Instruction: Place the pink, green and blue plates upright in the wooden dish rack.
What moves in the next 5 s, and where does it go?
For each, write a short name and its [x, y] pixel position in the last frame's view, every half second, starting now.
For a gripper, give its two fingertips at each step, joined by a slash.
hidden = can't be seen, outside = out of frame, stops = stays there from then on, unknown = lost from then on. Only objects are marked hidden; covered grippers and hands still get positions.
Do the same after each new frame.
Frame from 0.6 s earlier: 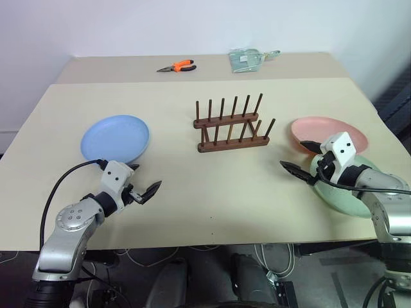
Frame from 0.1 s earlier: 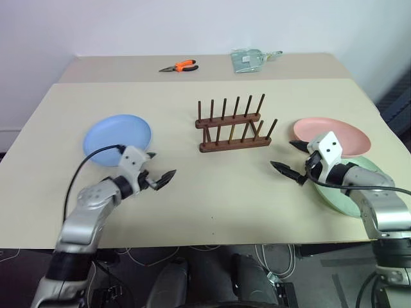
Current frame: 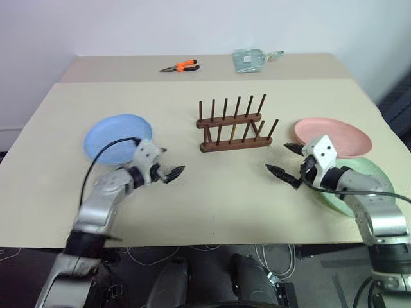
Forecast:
wooden dish rack: [236, 128] [237, 140] [238, 151] [240, 159] [243, 154] [243, 140] stops
pink plate: [333, 138] [333, 138] [333, 138] [333, 138] [333, 138] [333, 138] [335, 135] [322, 83] [300, 79] [285, 115] [284, 116]
green plate: [354, 186] [354, 186] [354, 186] [354, 186] [354, 186] [354, 186] [354, 186] [354, 186] [354, 186] [355, 184] [357, 172]
left gripper: [167, 150]/[186, 166] [178, 158]/[192, 176] [189, 166]/[198, 186] [201, 175]/[205, 193] [210, 178]/[214, 185] [207, 165]/[212, 170] [218, 171]/[223, 178] [217, 172]/[222, 179] [219, 173]/[223, 179] [222, 172]/[227, 179] [223, 174]/[227, 182]
right gripper: [265, 164]/[284, 144] [267, 178]/[283, 160] [268, 193]/[282, 175] [267, 200]/[278, 185] [262, 181]/[267, 177] [283, 166]/[288, 160] [341, 150]/[341, 145] [319, 110]/[322, 107] [292, 92]/[305, 88] [285, 114]/[308, 105] [305, 138]/[319, 132]

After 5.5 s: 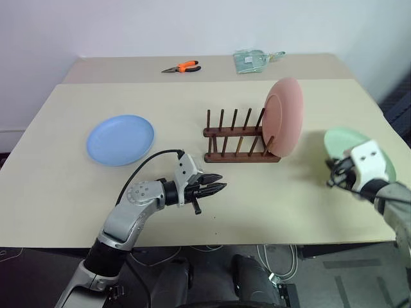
green plate: [360, 160] [331, 120] [279, 114] [249, 116] stops
blue plate: [119, 140] [119, 140] [119, 140] [119, 140] [119, 140] [126, 128] [160, 80] [183, 70] [182, 42] [195, 74] [209, 105]
left gripper: [223, 176]/[227, 184] [216, 173]/[221, 181] [211, 170]/[216, 177] [197, 166]/[202, 172] [145, 154]/[149, 159] [106, 134]/[109, 137] [122, 89]/[126, 91] [123, 74]/[130, 74] [60, 91]/[90, 85] [108, 119]/[133, 122] [156, 148]/[176, 159]
right gripper: [325, 162]/[330, 158] [309, 111]/[313, 108] [272, 88]/[276, 87] [242, 84]/[246, 79] [210, 127]/[217, 103] [184, 159]/[194, 119] [182, 145]/[190, 111] [185, 118]/[183, 113] [174, 88]/[184, 83] [188, 83]/[202, 74] [201, 78]/[221, 66]

